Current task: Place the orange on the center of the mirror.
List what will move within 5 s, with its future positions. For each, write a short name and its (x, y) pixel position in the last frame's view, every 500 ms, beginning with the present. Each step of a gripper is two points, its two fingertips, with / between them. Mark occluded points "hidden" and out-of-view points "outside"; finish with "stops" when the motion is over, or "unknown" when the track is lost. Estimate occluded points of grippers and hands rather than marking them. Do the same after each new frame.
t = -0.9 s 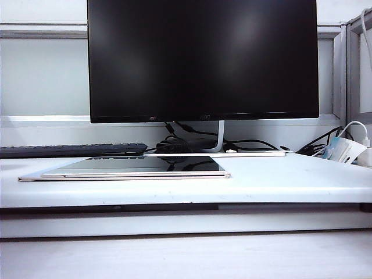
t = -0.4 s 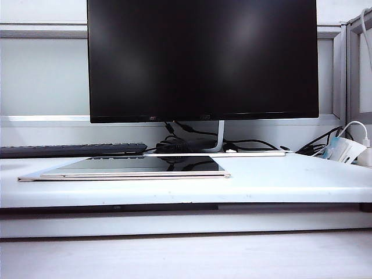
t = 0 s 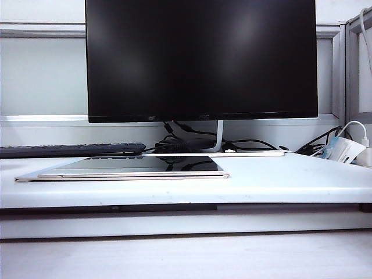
orange: hidden hidden hidden hidden (94, 99) (124, 127) (139, 139) (140, 139) (143, 139) (146, 139) (142, 139)
robot's left gripper: outside outside outside/(10, 122) outside/(8, 153) (46, 122)/(71, 112) (136, 139)/(160, 132) (146, 149)/(170, 142) (146, 149)/(170, 142) (143, 154)/(174, 146) (144, 117)/(174, 106) (102, 5)/(102, 5)

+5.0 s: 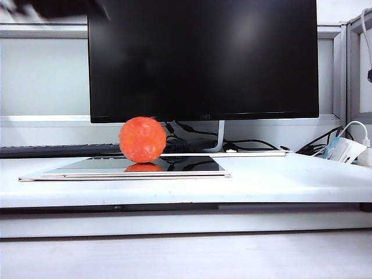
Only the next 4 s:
robot's left gripper: (104, 9)/(104, 9) outside outside outside outside outside stops

